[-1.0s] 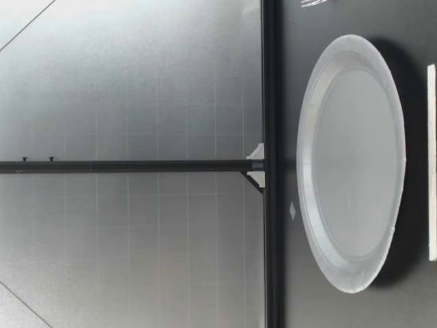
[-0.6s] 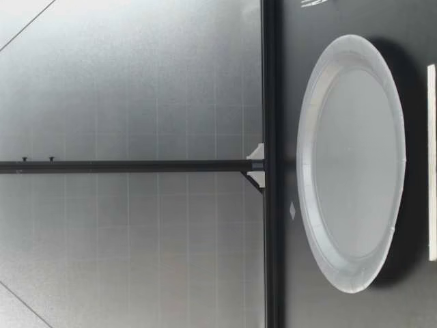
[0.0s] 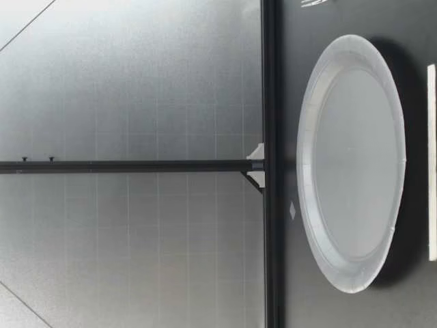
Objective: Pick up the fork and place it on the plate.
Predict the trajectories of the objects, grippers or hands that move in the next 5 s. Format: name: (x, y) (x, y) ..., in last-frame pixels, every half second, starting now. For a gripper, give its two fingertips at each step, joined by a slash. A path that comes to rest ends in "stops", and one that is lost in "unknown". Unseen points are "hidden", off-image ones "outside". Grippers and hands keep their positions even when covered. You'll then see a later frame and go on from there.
clear plastic fork: (314, 2) (314, 2) (314, 2) (314, 2) (241, 45) (119, 118) (41, 186) (28, 247) (15, 308) (24, 314) (40, 306)
robot's left gripper: outside outside outside outside outside outside outside (26, 298)/outside (29, 295)/outside (6, 311)/outside outside

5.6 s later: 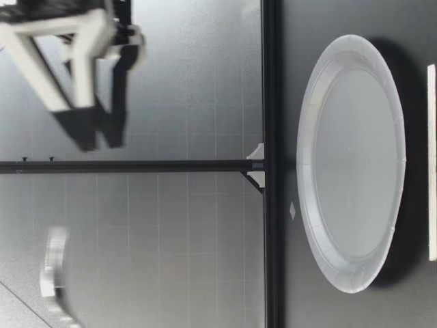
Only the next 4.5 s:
clear plastic fork: (58, 297) (223, 306) (300, 307) (345, 306) (353, 309) (358, 303) stops
robot's right gripper: (77, 135)/(112, 131) (150, 148)/(172, 138) (163, 148)/(183, 137) (169, 144)/(188, 134) (177, 145)/(197, 134) (183, 143)/(202, 133) (175, 146)/(193, 139) (223, 3)/(222, 22) outside outside

